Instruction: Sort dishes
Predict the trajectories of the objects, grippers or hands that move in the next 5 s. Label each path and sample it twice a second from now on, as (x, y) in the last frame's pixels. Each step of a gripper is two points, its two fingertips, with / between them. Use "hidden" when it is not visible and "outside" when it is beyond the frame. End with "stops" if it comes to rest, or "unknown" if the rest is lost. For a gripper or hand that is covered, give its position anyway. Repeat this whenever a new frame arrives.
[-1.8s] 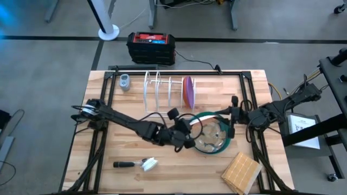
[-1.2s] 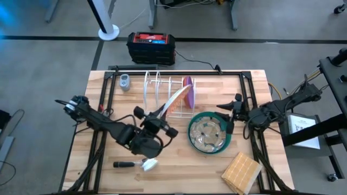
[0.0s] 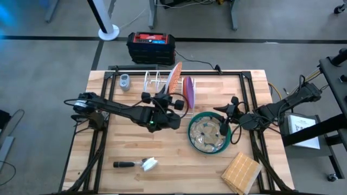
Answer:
white plate with orange pattern: (173, 79) (177, 83) (177, 85) (178, 88) (179, 90) stops
robot's left gripper: (167, 85)/(168, 85) (171, 88)/(171, 88) (172, 89)/(173, 90) (174, 92)/(175, 92) (175, 94)/(176, 94) (175, 94)/(176, 95) (175, 95)/(176, 95) (175, 95)/(176, 95) (175, 95)/(176, 95) (174, 95)/(178, 96) (174, 96)/(180, 98)

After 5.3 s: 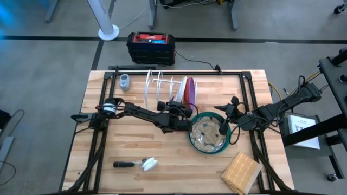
robot's left gripper: (175, 97)/(181, 98) (177, 98)/(183, 101) (177, 100)/(183, 103) (177, 103)/(183, 105) (177, 104)/(182, 107) (176, 105)/(181, 108) (171, 108)/(177, 111) (171, 113)/(176, 117) (168, 118)/(172, 124) (144, 121)/(150, 128) (169, 152)/(168, 161)

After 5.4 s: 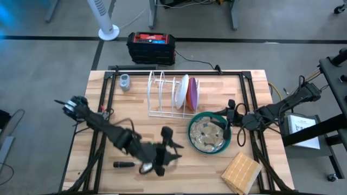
smoky glass plate: (208, 135) (208, 135) (208, 135) (208, 135) (208, 135) (208, 135) (207, 135) (206, 135) (206, 137) (207, 140) (208, 143)
teal plate: (209, 133) (209, 133) (209, 133) (209, 133) (209, 133) (210, 133) (210, 133) (209, 134) (208, 135) (208, 137) (209, 141)
robot's left gripper: (183, 150)/(182, 158) (182, 132)/(183, 139) (192, 139)/(193, 145) (190, 138)/(191, 144) (189, 137)/(190, 143) (193, 138)/(194, 144) (193, 138)/(194, 143) (193, 137)/(194, 142) (193, 136)/(194, 142) (195, 135)/(196, 141) (193, 131)/(195, 137)
robot's right gripper: (210, 121)/(211, 114) (216, 119)/(219, 114) (217, 122)/(221, 118) (219, 126)/(223, 123) (221, 127)/(225, 124) (220, 128)/(224, 125) (216, 130)/(219, 127) (217, 127)/(218, 126) (217, 127)/(217, 126) (217, 126)/(217, 126) (217, 130)/(217, 129)

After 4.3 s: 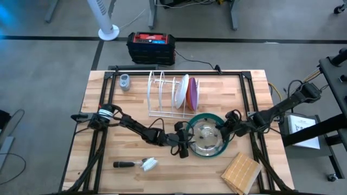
smoky glass plate: (206, 138) (208, 142) (209, 144) (210, 144) (211, 142) (210, 139) (209, 136) (207, 134) (206, 135) (203, 135) (194, 127)
teal plate: (208, 135) (209, 140) (210, 141) stops
robot's left gripper: (194, 136)/(195, 141) (194, 133)/(196, 139) (192, 131)/(194, 137) (191, 133)/(193, 138) (191, 135)/(192, 140) (192, 135)/(193, 140) (194, 136)/(195, 141) (197, 132)/(199, 137) (199, 131)/(200, 136) (199, 132)/(200, 134) (186, 127)/(187, 128)
robot's right gripper: (217, 126)/(217, 126) (217, 130)/(217, 130) (217, 131)/(217, 131) (218, 129)/(218, 129) (218, 127)/(218, 126) (218, 124)/(218, 124) (217, 122)/(217, 122) (215, 122)/(215, 122) (212, 125)/(212, 125) (211, 125)/(211, 124) (215, 122)/(217, 117)

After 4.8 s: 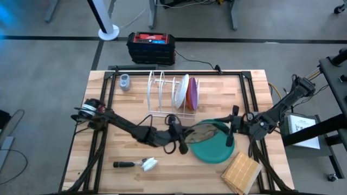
smoky glass plate: (200, 133) (185, 117) (173, 99) (167, 85) (166, 82) (167, 81) (169, 82) (170, 83) (171, 84) (172, 85) (172, 86)
robot's left gripper: (194, 130)/(195, 131) (167, 116)/(168, 118) (164, 103)/(165, 104) (156, 88)/(157, 88) (157, 86)/(159, 87) (159, 86)/(161, 87) (162, 87)/(163, 87) (163, 87)/(165, 88) (165, 88)/(166, 89) (166, 89)/(167, 90) (167, 91)/(169, 91)
robot's right gripper: (213, 124)/(214, 120) (215, 122)/(217, 116) stops

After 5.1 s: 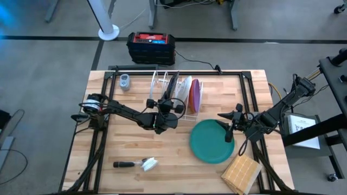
smoky glass plate: (172, 87) (172, 89) (171, 91) (171, 91) (170, 93) stops
robot's left gripper: (167, 91)/(168, 92) (165, 92)/(167, 93) (166, 94)/(167, 94) (166, 94)/(167, 94) (164, 96)/(165, 96) (164, 96)/(166, 97) (165, 97)/(167, 98) (166, 97)/(167, 98) (165, 97)/(168, 98) (164, 99)/(170, 101) (164, 100)/(171, 103)

